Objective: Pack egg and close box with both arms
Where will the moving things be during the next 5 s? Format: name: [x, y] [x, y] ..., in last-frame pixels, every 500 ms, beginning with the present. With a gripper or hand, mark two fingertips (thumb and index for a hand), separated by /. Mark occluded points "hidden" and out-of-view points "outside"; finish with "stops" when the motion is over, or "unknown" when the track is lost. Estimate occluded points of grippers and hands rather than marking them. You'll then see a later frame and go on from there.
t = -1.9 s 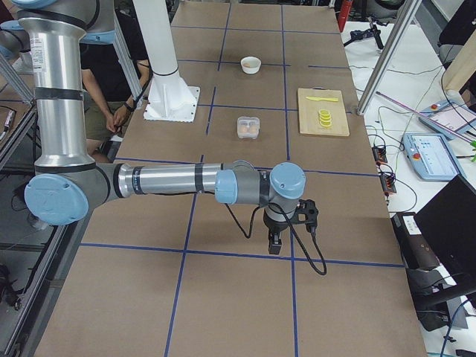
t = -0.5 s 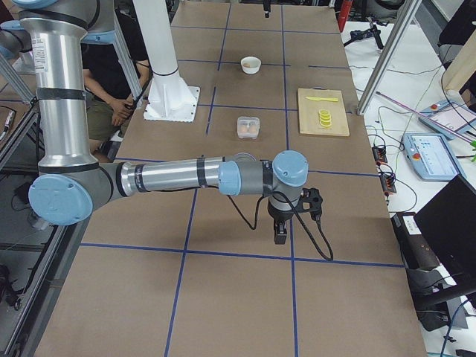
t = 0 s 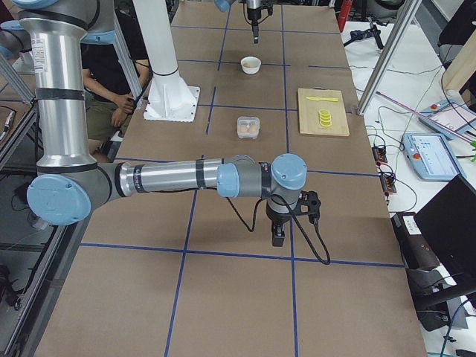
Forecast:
hand on the left: [132, 100]/[134, 108] [126, 108]/[127, 116] [120, 116]/[120, 123] [116, 123]/[115, 129] stops
robot's left gripper: [255, 38]/[255, 44] [254, 51]/[255, 58] [251, 57]/[252, 64] [250, 59]/[250, 67] [248, 61]/[249, 69] [246, 63]/[246, 71] stops

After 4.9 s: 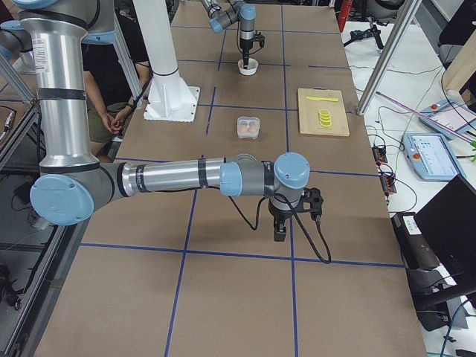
brown egg: [245, 66] [258, 58] [263, 61] [256, 84] [250, 107] [247, 113] [245, 118] [243, 122] hidden hidden hidden
robot's left gripper: [244, 65]/[245, 70] [255, 53]/[256, 58] [266, 59]/[268, 62] [255, 88]/[258, 88] [251, 110]/[253, 110] [248, 116]/[251, 116] [249, 113]/[253, 113] [258, 101]/[263, 102] [269, 75]/[273, 78] [287, 39]/[290, 44] [300, 16]/[301, 23]
robot's right gripper: [277, 210]/[277, 236] [277, 209]/[277, 235] [279, 206]/[279, 232] [280, 205]/[281, 231] [280, 205]/[280, 230] [279, 207]/[279, 232] [281, 204]/[281, 230] [286, 184]/[286, 208] [282, 153]/[280, 173] [264, 144]/[263, 155] [249, 139]/[249, 139]

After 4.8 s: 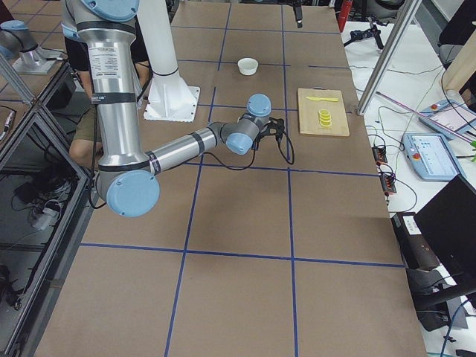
robot's left gripper: [297, 24]/[298, 30] [301, 13]/[301, 20] [299, 12]/[299, 19] [297, 5]/[295, 14] outside outside outside outside stops
robot's right gripper: [256, 142]/[255, 146] [246, 129]/[246, 129] [249, 105]/[249, 105] [260, 88]/[260, 94] [279, 104]/[277, 119] [286, 149]/[289, 167] [278, 210]/[282, 234] [273, 225]/[277, 252] [267, 231]/[270, 258] [265, 234]/[267, 261] [266, 234]/[267, 261]

